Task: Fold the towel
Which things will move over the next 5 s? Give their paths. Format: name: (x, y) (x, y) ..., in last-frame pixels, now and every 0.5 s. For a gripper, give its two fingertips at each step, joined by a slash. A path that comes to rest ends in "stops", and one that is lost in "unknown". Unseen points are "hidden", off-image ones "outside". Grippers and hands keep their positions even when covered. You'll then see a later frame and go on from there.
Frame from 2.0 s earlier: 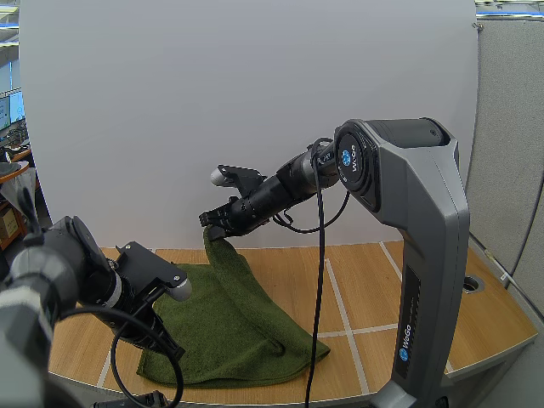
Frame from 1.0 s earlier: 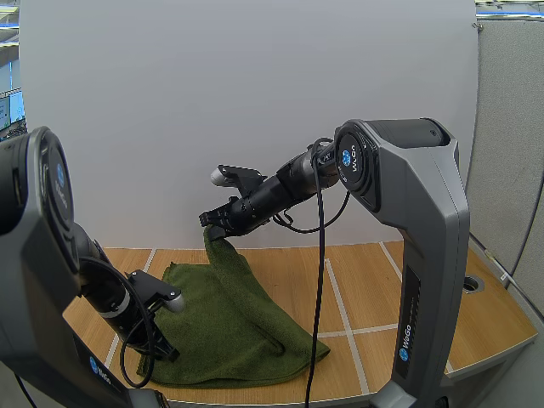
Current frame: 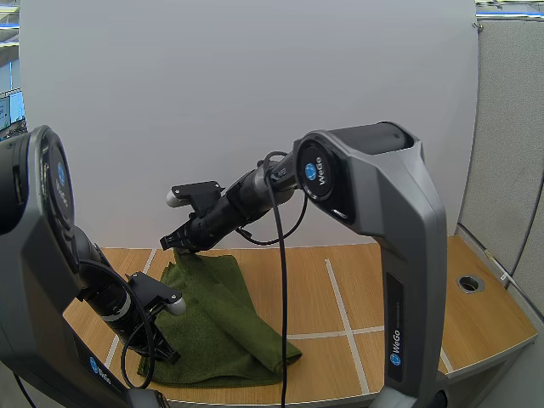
robot's left gripper: (157, 358)/(157, 358) (157, 359)/(157, 359) (158, 361)/(158, 361) (159, 361)/(159, 361) (158, 355)/(158, 355) (157, 346)/(157, 346) (188, 312)/(188, 312) (229, 315)/(244, 336) (258, 333)/(268, 365) (262, 340)/(268, 373) (266, 351)/(267, 353)
robot's right gripper: (181, 247)/(182, 247) (178, 259)/(178, 259) (175, 255)/(187, 252) (177, 251)/(189, 249) (225, 258)/(225, 258) (232, 259)/(232, 259) (231, 269)/(231, 269) stops

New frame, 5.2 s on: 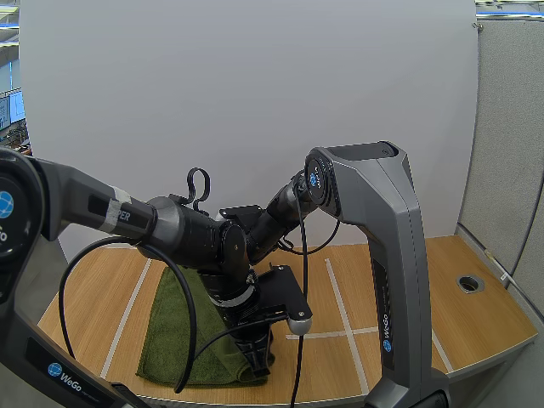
green towel: (204, 328) (201, 328) (199, 327) (191, 325) stops
robot's left gripper: (261, 353)/(261, 353) (232, 345)/(232, 346) (199, 332)/(199, 332) (165, 342)/(165, 343) (153, 351)/(153, 351) (141, 324)/(153, 338) (121, 301)/(140, 324) (96, 278)/(116, 302) (124, 282)/(145, 303) (96, 297)/(119, 314) (91, 321)/(112, 333)

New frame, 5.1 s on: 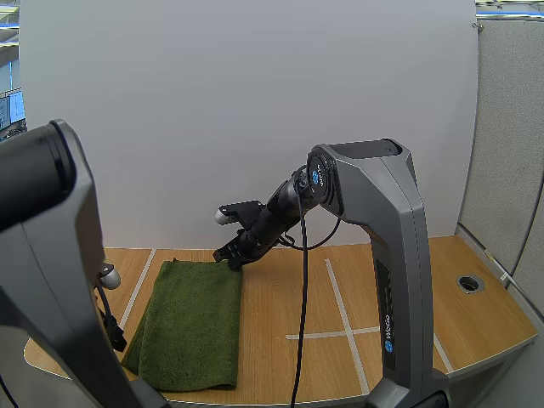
robot's left gripper: (98, 340)/(119, 349) (115, 348)/(134, 354) (133, 356)/(150, 360) (128, 349)/(146, 353) (140, 356)/(157, 359) (147, 361)/(150, 362) (134, 346)/(134, 346) (129, 345)/(133, 346) (131, 345)/(131, 346) (129, 345)/(133, 346) (126, 344)/(136, 346)

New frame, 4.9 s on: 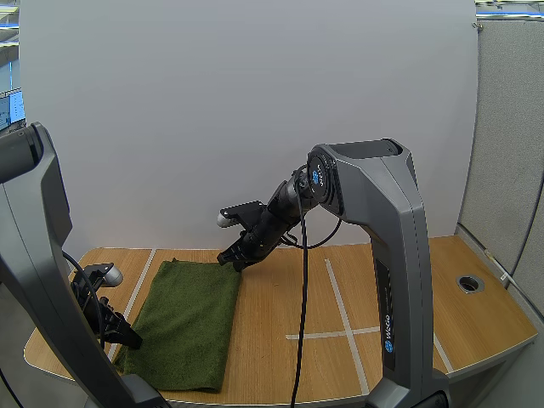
green towel: (181, 326) (175, 325) (172, 324) (171, 324) (171, 324) (171, 324) (171, 324) (170, 321) (168, 316) stops
robot's left gripper: (126, 344)/(136, 347) (129, 344)/(129, 344) (116, 332)/(116, 332) (116, 332)/(116, 332) (107, 324)/(120, 328) (111, 320)/(123, 324) (134, 350)/(134, 350) (131, 354)/(131, 354) (107, 324)/(107, 324) (112, 321)/(112, 321) (112, 320)/(112, 320)
robot's right gripper: (238, 267)/(238, 267) (238, 267)/(238, 267) (238, 267)/(238, 267) (239, 267)/(239, 267) (239, 268)/(239, 268) (239, 263)/(239, 263) (237, 261)/(237, 261) (237, 261)/(237, 261) (233, 262)/(241, 260) (228, 268)/(253, 263) (217, 273)/(240, 271)

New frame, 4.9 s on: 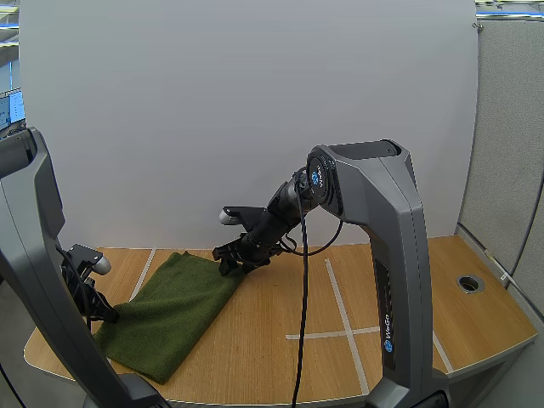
green towel: (168, 316) (175, 313) (214, 309) (235, 320) (246, 326) (259, 328) stops
robot's left gripper: (112, 321)/(112, 321) (112, 320)/(112, 320) (113, 312)/(113, 312) (113, 312)/(113, 312) (112, 315)/(112, 315) (124, 311)/(124, 311) (180, 305)/(180, 305) (200, 331)/(200, 331) (197, 335)/(197, 335) (195, 336)/(195, 336) (192, 333)/(192, 333)
robot's right gripper: (222, 271)/(245, 269) (227, 276)/(230, 276) (284, 268)/(287, 267) (314, 296)/(317, 295) (313, 318)/(331, 314) (297, 271)/(330, 263) (299, 276)/(299, 276) (301, 298)/(301, 298) (325, 297)/(325, 297) (335, 304)/(335, 304) (350, 301)/(350, 301)

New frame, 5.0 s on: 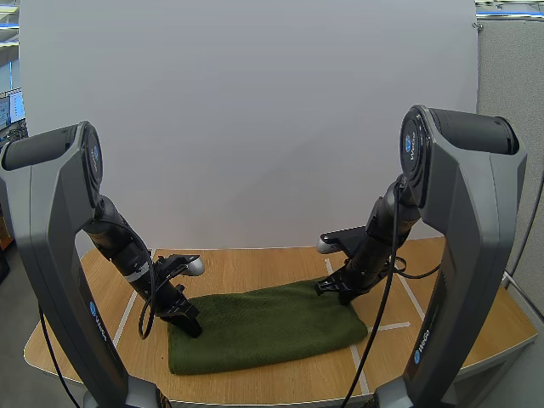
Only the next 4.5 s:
green towel: (262, 327) (252, 322) (246, 319) (246, 319) (246, 319) (246, 319) (246, 319) (244, 319) (255, 318) (269, 316)
robot's left gripper: (192, 333)/(192, 333) (184, 317)/(184, 317) (187, 316)/(187, 316) (184, 312)/(184, 312) (184, 314)/(184, 314) (183, 314)/(183, 314) (184, 316)/(184, 316) (185, 317)/(185, 317) (190, 317)/(190, 317) (209, 317)/(209, 317)
robot's right gripper: (350, 301)/(350, 301) (341, 276)/(341, 276) (319, 287)/(346, 284) (317, 296)/(337, 295) (317, 296)/(345, 293) (313, 302)/(340, 301) (297, 302)/(322, 304) (279, 308)/(302, 310) (293, 307)/(296, 307) (317, 296)/(320, 296)

